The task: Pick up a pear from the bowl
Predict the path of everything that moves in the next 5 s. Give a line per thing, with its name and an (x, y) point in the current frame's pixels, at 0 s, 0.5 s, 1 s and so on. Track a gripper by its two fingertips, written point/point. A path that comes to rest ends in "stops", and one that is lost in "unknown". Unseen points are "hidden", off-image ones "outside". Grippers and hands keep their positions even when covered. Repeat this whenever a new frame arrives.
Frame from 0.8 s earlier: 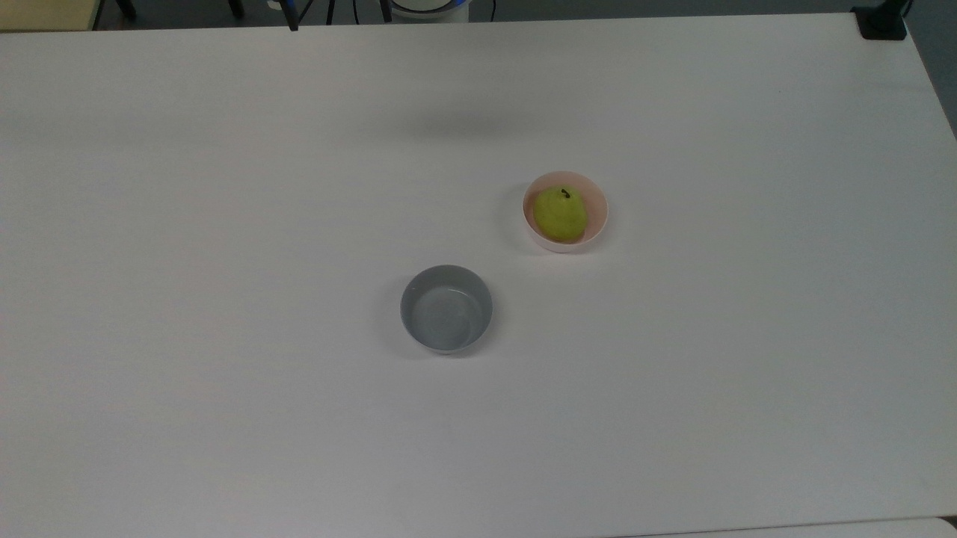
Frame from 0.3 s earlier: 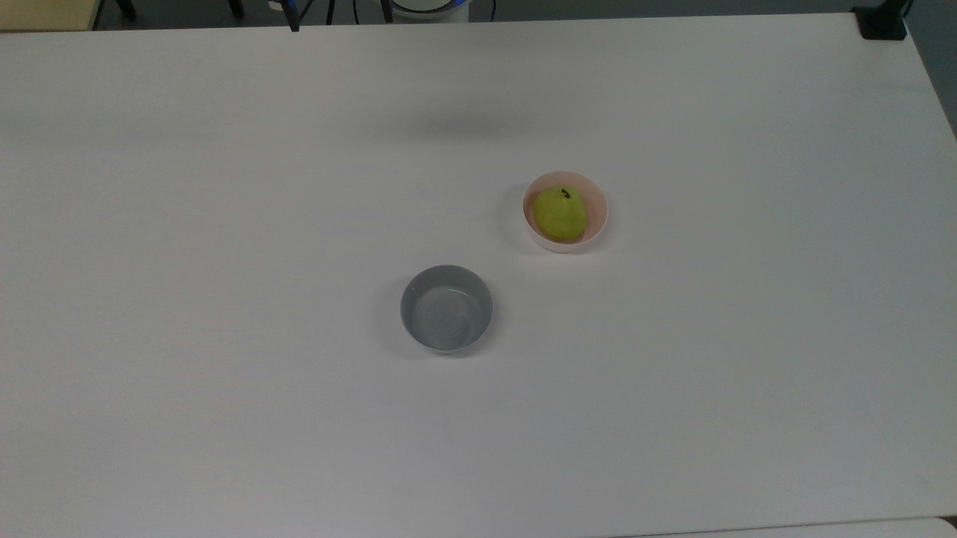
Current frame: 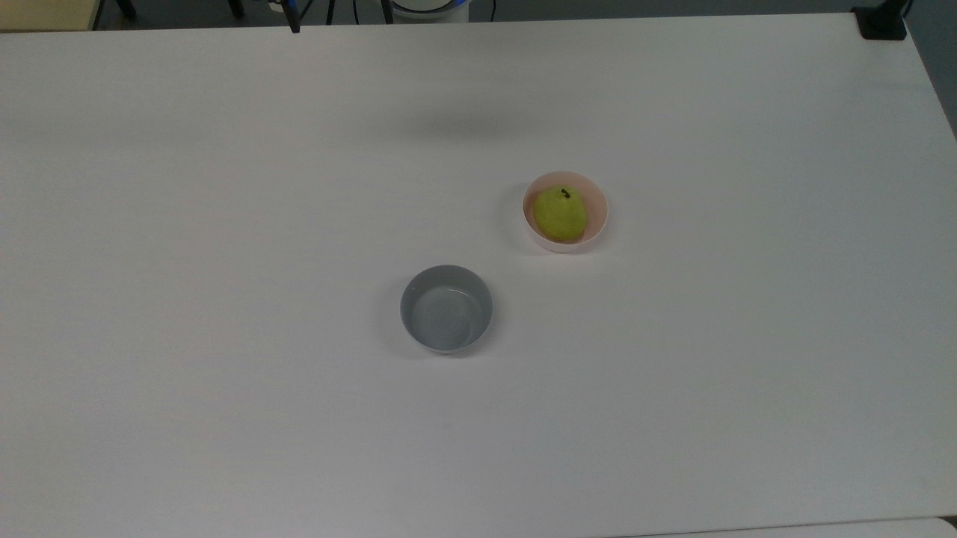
green pear: (561, 215) (561, 215) (561, 215) (561, 215) (561, 215) (561, 215) (561, 215) (561, 215) (562, 213) (543, 176) (477, 96)
black robot gripper: (296, 31)/(389, 22) (295, 37)/(388, 19) (308, 47)/(396, 21) (336, 62)/(416, 28) (409, 83)/(485, 50) (488, 130)/(562, 103) (516, 173)/(582, 152) (533, 210)/(590, 194) (544, 211)/(584, 199) (523, 174)/(568, 163) (450, 92)/(504, 84)

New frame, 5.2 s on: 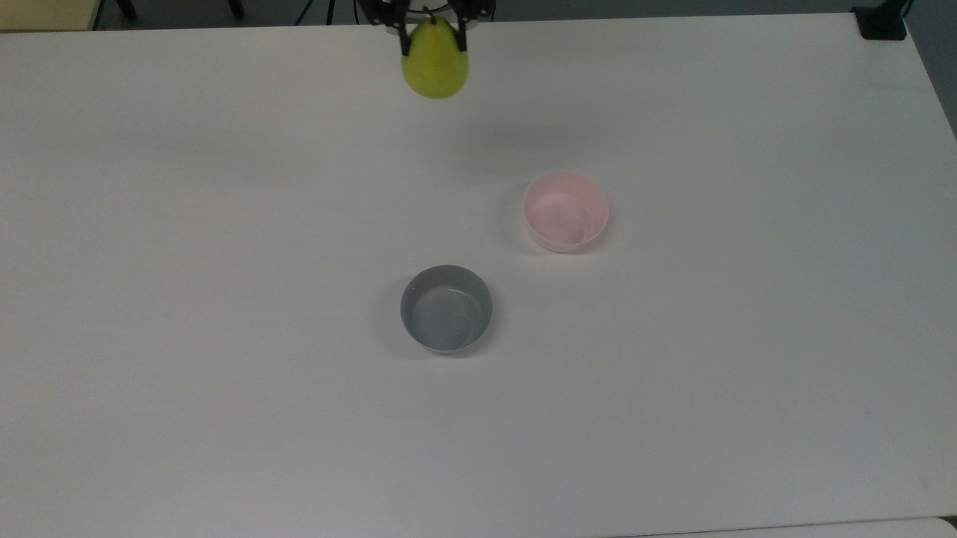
green pear: (435, 60) (340, 52) (252, 69) (214, 141) (197, 194) (205, 221) (210, 230) stops
black robot gripper: (405, 54)/(462, 49) (309, 47)/(367, 40) (216, 64)/(276, 60) (181, 136)/(236, 134) (166, 189)/(216, 187) (175, 217)/(223, 214) (172, 225)/(234, 221) (157, 210)/(234, 208) (156, 179)/(236, 181) outside (271, 9)/(366, 7)

